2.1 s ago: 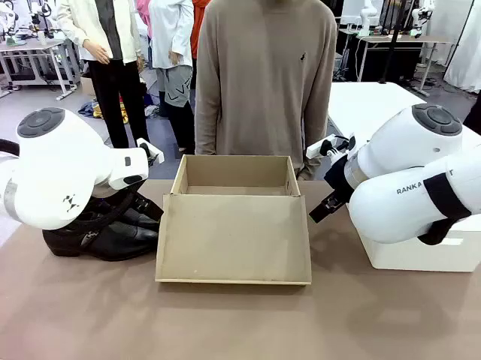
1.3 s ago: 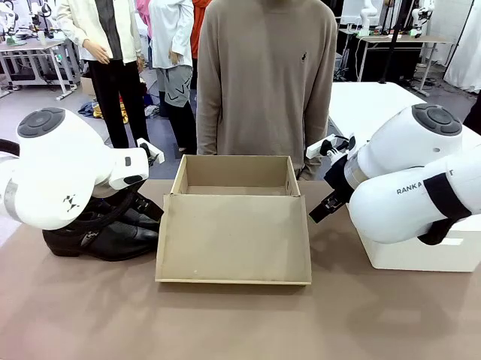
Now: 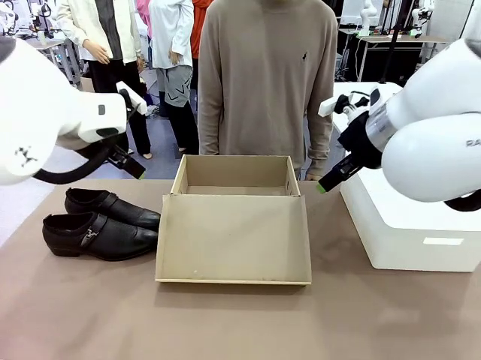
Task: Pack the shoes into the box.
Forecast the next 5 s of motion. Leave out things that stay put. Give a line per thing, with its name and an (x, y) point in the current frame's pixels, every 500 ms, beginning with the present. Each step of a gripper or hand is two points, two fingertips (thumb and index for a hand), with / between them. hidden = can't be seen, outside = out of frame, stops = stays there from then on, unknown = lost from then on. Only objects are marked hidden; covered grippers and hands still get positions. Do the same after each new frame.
white tissue paper: (412, 189) (412, 189) (412, 189) (412, 189) (412, 189) (408, 150) (378, 102) (333, 105) (288, 136) (242, 166) (233, 186)
hand on the left: outside outside outside outside outside (290, 115)/(296, 137) (305, 111)/(309, 125) (295, 104)/(298, 113) (264, 96)/(266, 107) (232, 89)/(235, 101) (239, 125)/(238, 143)
hand on the right: (306, 181)/(310, 189) (314, 179)/(318, 185) (322, 161)/(326, 168) (344, 136)/(348, 143) (419, 178)/(426, 173) (394, 100)/(408, 96) (340, 38)/(349, 31) (304, 48)/(310, 44) (287, 90)/(292, 92) (269, 133)/(273, 140) (269, 147)/(272, 157)
robot's left gripper: (141, 176)/(115, 156) (140, 166)/(118, 145) (128, 154)/(116, 131) (116, 146)/(109, 126) (117, 146)/(109, 127) (117, 147)/(108, 127) (102, 146)/(99, 121) (74, 139)/(87, 113) (65, 141)/(82, 118) (65, 139)/(82, 115) (76, 145)/(90, 125)
robot's right gripper: (347, 169)/(321, 189) (351, 153)/(327, 174) (354, 135)/(339, 158) (364, 129)/(357, 151) stops

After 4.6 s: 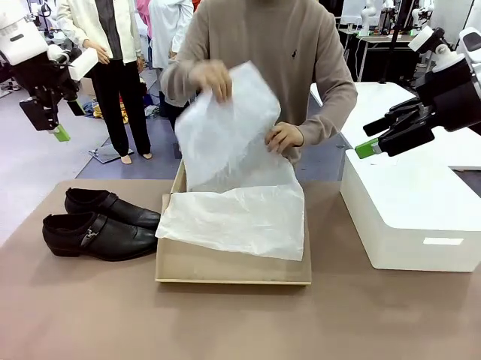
white tissue paper: (233, 173) (233, 190) (234, 207) (235, 217) stops
hand on the left: (226, 87)/(228, 100) (242, 134)/(240, 154) (259, 181)/(252, 209) (274, 220)/(269, 250) (268, 222)/(267, 248) (243, 201)/(235, 231) (233, 198)/(222, 228) (218, 187)/(209, 209) (208, 173)/(201, 186) (221, 143)/(215, 155) (235, 114)/(230, 124)
hand on the right: (266, 141)/(269, 149) (270, 148)/(273, 159) (274, 155)/(276, 169) (270, 155)/(274, 168) (248, 149)/(253, 164) (228, 166)/(233, 184) (229, 184)/(235, 196) (235, 168)/(235, 180) (244, 154)/(240, 165) (265, 145)/(265, 153) (285, 137)/(290, 142)
robot's left gripper: (66, 139)/(82, 116) (80, 145)/(93, 126) (89, 161)/(100, 144) (87, 175)/(97, 158) (89, 178)/(99, 161) (89, 178)/(99, 161) (90, 186)/(100, 170) (90, 192)/(100, 176) (90, 194)/(100, 179) (89, 198)/(99, 183) (91, 205)/(101, 192)

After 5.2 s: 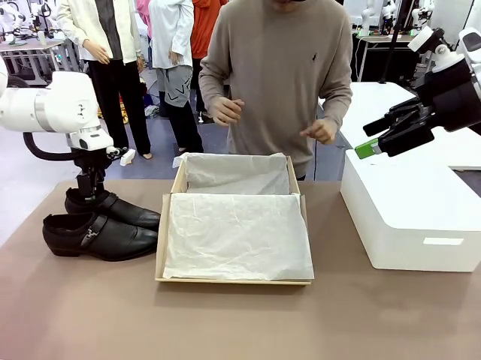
black leather shoe: (111, 209) (111, 209) (111, 209) (110, 205) (109, 186) (108, 167) (112, 152) (117, 153) (127, 154) (154, 144) (191, 144)
hand on the left: (244, 103)/(240, 112) (246, 121)/(242, 129) (219, 156)/(214, 164) outside outside outside outside outside outside outside outside
hand on the right: (300, 134)/(307, 137) (305, 168)/(309, 174) (302, 169)/(304, 175) outside outside outside outside outside outside outside outside
robot's left gripper: (92, 207)/(102, 194) (93, 210)/(100, 200) (95, 207)/(97, 204) (95, 206)/(96, 205) (86, 188)/(86, 187) (76, 161)/(76, 160) (89, 148)/(89, 148) (93, 150)/(94, 149) (98, 152)/(98, 151) (127, 140)/(127, 139) (168, 140)/(168, 139)

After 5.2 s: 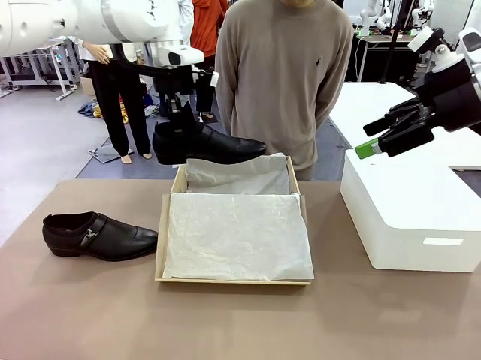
black leather shoe: (206, 145) (212, 150) (211, 151) (220, 155) (229, 159) (233, 167) (232, 174) (231, 177) (230, 182) (228, 193) (228, 193)
robot's left gripper: (182, 142)/(182, 141) (188, 146)/(188, 145) (188, 147)/(188, 146) (200, 149)/(200, 149) (210, 153)/(210, 153) (211, 161)/(211, 161) (211, 170)/(211, 169) (210, 173)/(210, 173) (209, 174)/(209, 172) (207, 163)/(205, 156) (205, 157)/(203, 148)

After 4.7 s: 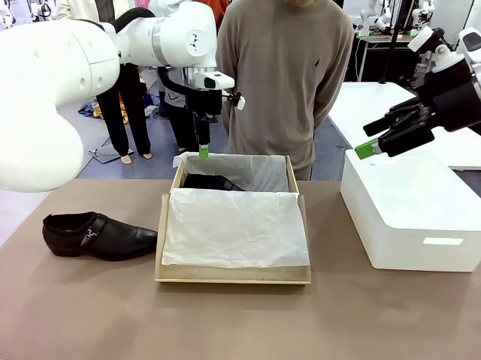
black leather shoe: (228, 193) (228, 193) (228, 193) (228, 193) (228, 193) (228, 193) (229, 190) (233, 181) (236, 177) (236, 181) (235, 182)
hand on the left: outside outside outside outside (227, 152)/(221, 161) (215, 167)/(210, 175) (207, 175)/(204, 184) (210, 166)/(210, 175) (209, 141)/(209, 148) (198, 140)/(189, 150) (192, 132)/(184, 142)
hand on the right: outside outside outside outside (310, 180)/(314, 187) (281, 144)/(286, 155) (254, 139)/(257, 153) (249, 173)/(247, 186) (253, 175)/(247, 186) (250, 175)/(244, 185) (257, 160)/(256, 167)
robot's left gripper: (205, 157)/(203, 149) (206, 159)/(204, 149) (206, 159)/(204, 150) (198, 150)/(197, 140) (150, 150)/(158, 135) (102, 166)/(116, 150) (101, 168)/(116, 152) (102, 168)/(116, 151) (100, 168)/(114, 152) (75, 178)/(89, 159) (67, 201)/(80, 181)

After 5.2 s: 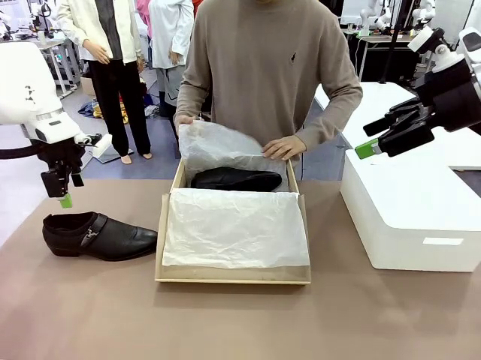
black leather shoe: (99, 237) (99, 237) (99, 237) (99, 237) (99, 237) (99, 237) (99, 237) (99, 238) (95, 240) (98, 230) (92, 219)
white tissue paper: (235, 200) (236, 202) (236, 210) (236, 217) stops
hand on the left: (192, 120)/(188, 128) (210, 164)/(194, 160) (214, 176)/(200, 178) (219, 188)/(207, 196) (233, 122)/(228, 134) (231, 138)/(226, 148) (218, 155)/(213, 163) outside outside outside outside
hand on the right: (263, 150)/(265, 156) (282, 148)/(285, 160) (262, 162)/(267, 177) (242, 177)/(250, 193) (285, 138)/(290, 151) (311, 163)/(314, 173) (309, 176)/(312, 184) outside outside outside outside
robot's left gripper: (67, 206)/(80, 186) (68, 206)/(81, 186) (69, 208)/(82, 188) (70, 217)/(82, 199) (70, 224)/(82, 206) (74, 228)/(85, 209) (77, 234)/(88, 216) (79, 237)/(88, 224) (81, 233)/(84, 229) (81, 230)/(82, 229) (67, 210)/(67, 209)

